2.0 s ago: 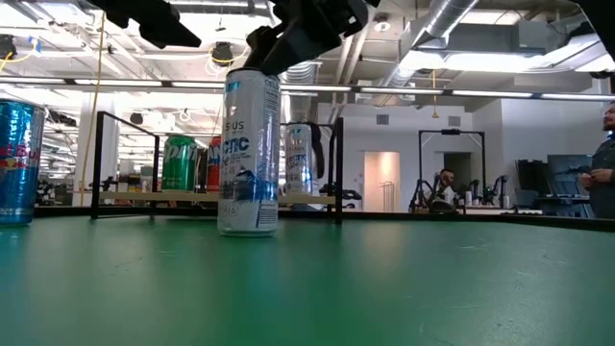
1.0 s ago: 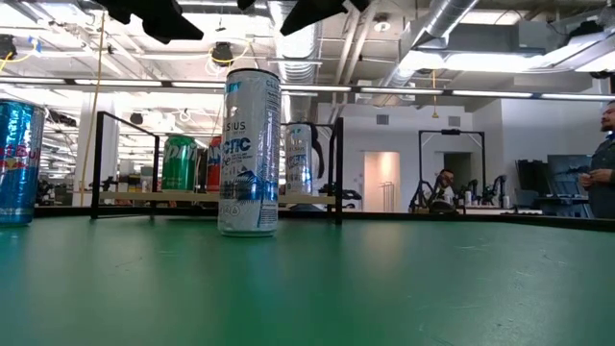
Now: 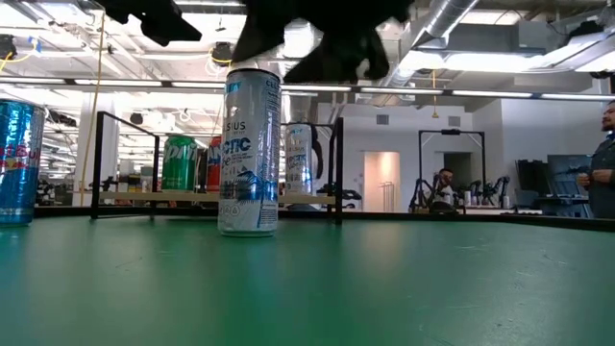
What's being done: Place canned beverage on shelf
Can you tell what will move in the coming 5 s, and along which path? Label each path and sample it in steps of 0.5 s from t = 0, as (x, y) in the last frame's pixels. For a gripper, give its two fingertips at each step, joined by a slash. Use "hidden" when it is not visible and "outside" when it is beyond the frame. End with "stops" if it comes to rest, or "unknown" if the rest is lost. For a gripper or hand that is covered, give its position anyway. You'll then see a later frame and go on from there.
white Celsius can: (250, 152) (245, 153) (251, 112) (260, 61) (277, 68) (286, 78) (283, 90) (299, 115) (290, 135) (294, 139) (300, 148)
robot's left gripper: (200, 33)/(174, 11) (199, 37)/(172, 15) (199, 37)/(172, 16) (200, 38)/(175, 19) (199, 40)/(182, 28) (203, 36)/(190, 26) (197, 23)/(187, 12) (191, 29)/(181, 16) (191, 28)/(181, 17) (191, 30)/(178, 19) (190, 32)/(177, 20)
robot's right gripper: (242, 59)/(290, 79) (222, 88)/(270, 101) (220, 85)/(258, 97) (243, 1)/(264, 19) (286, 17)/(290, 36) (291, 29)/(294, 44) (285, 41)/(288, 55) (294, 73)/(303, 84) (280, 89)/(291, 99) (275, 86)/(286, 95) (289, 109)/(300, 116)

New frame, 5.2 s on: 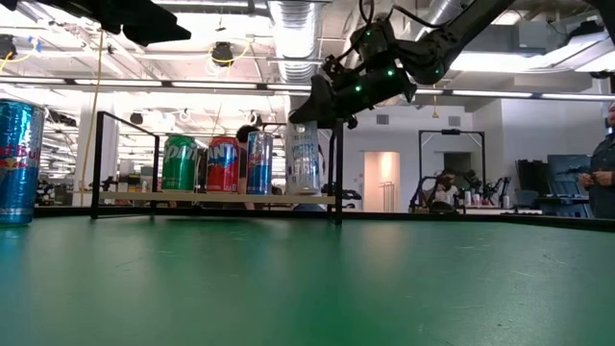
robot's left gripper: (190, 32)/(177, 20) (190, 32)/(177, 20) (190, 32)/(177, 20) (190, 32)/(177, 20) (190, 32)/(177, 20) (190, 31)/(177, 19) (192, 24)/(180, 10) (192, 25)/(181, 11) (192, 26)/(181, 11) (192, 20)/(174, 1) (168, 35)/(159, 7)
robot's right gripper: (291, 115)/(303, 122) (289, 113)/(299, 121) (287, 112)/(299, 121) (287, 113)/(299, 121) (289, 100)/(300, 109) (310, 80)/(317, 89) (320, 94)/(320, 94) (314, 112)/(314, 112) (325, 78)/(325, 78) (447, 7)/(447, 9) outside

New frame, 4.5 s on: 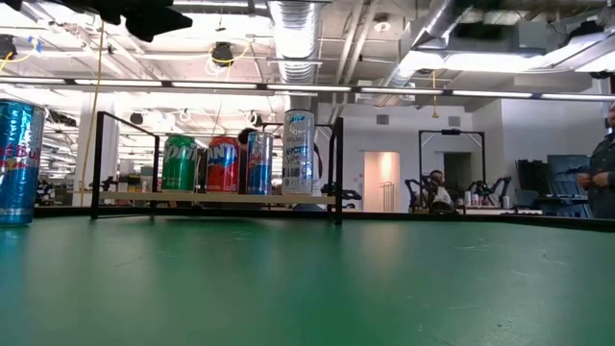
blue Red Bull can: (14, 161) (14, 161) (14, 161) (14, 161) (14, 161) (14, 161) (14, 161) (14, 161) (70, 121) (163, 105) (213, 124)
robot's left gripper: (192, 20)/(174, 1) (168, 35)/(159, 7) (74, 85)/(64, 73) (39, 103)/(22, 80) (39, 110)/(17, 92) (17, 132)/outside (35, 125)/(11, 110) (28, 120)/(11, 107) (83, 85)/(71, 67) (175, 72)/(168, 58) (220, 102)/(219, 92)
robot's right gripper: (447, 7)/(447, 9) outside outside outside outside outside outside outside outside (427, 30)/(427, 31) (374, 97)/(374, 98)

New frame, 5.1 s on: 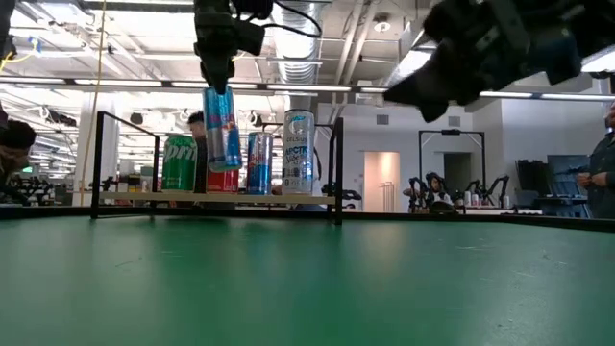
blue Red Bull can: (222, 129) (234, 129) (242, 147) (239, 149) (240, 149) (245, 154) (247, 155) stops
robot's left gripper: (224, 103)/(223, 94) (232, 104)/(232, 96) (242, 122)/(242, 115) (239, 122)/(240, 116) (240, 122)/(240, 116) (245, 129)/(244, 123) (247, 128)/(247, 123) (249, 129)/(249, 123) (248, 129)/(249, 125) (249, 130)/(258, 126) (248, 139)/(258, 136)
robot's right gripper: (384, 95)/(384, 96) (403, 67)/(403, 68) (399, 88)/(398, 89) (399, 94)/(399, 94) (400, 93)/(399, 93) (401, 92)/(400, 92) (401, 91)/(401, 92) (402, 93)/(401, 93) (403, 98)/(402, 98) (403, 99)/(402, 99) (404, 104)/(404, 104)

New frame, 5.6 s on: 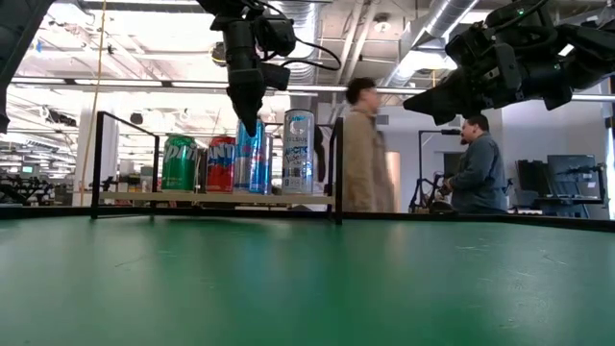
robot's left gripper: (253, 138)/(252, 135) (257, 138)/(251, 134) (259, 137)/(251, 134) (258, 138)/(249, 136) (266, 121)/(256, 122) (265, 87)/(260, 76) (244, 83)/(243, 70) (208, 39)/(197, 20) (130, 37)/outside outside outside
robot's right gripper: (404, 103)/(403, 104) (404, 103)/(403, 104) (404, 104)/(404, 104) (404, 105)/(404, 106) (404, 105)/(404, 105) (405, 106)/(404, 107) (400, 95)/(400, 95) (393, 41)/(392, 42) (355, 14)/(355, 16) (273, 47)/(273, 49) (252, 59)/(253, 61)

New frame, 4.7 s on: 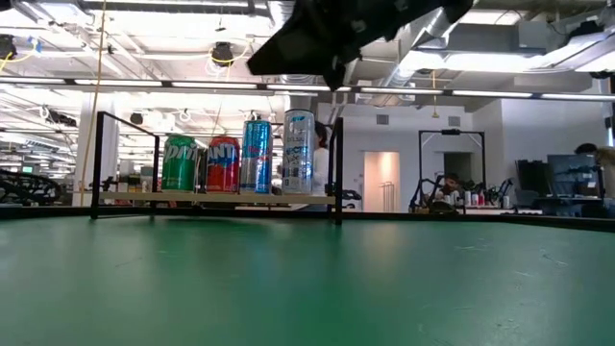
red Fanta can: hidden hidden hidden hidden hidden hidden hidden (199, 153) (204, 155) (211, 157) (214, 158)
robot's left gripper: outside outside outside outside outside outside (154, 78)/(126, 60) (207, 133)/(195, 125) (216, 140)/(197, 134) (227, 143)/(206, 138) (228, 141)/(207, 136)
robot's right gripper: (255, 64)/(256, 65) (250, 51)/(250, 52) (250, 49)/(250, 50) (250, 48)/(250, 49) (250, 48)/(250, 49) (266, 46)/(266, 47) (350, 73)/(349, 73) (381, 99)/(380, 100) (385, 112)/(384, 113) (398, 126)/(397, 126) (399, 126)/(398, 127)

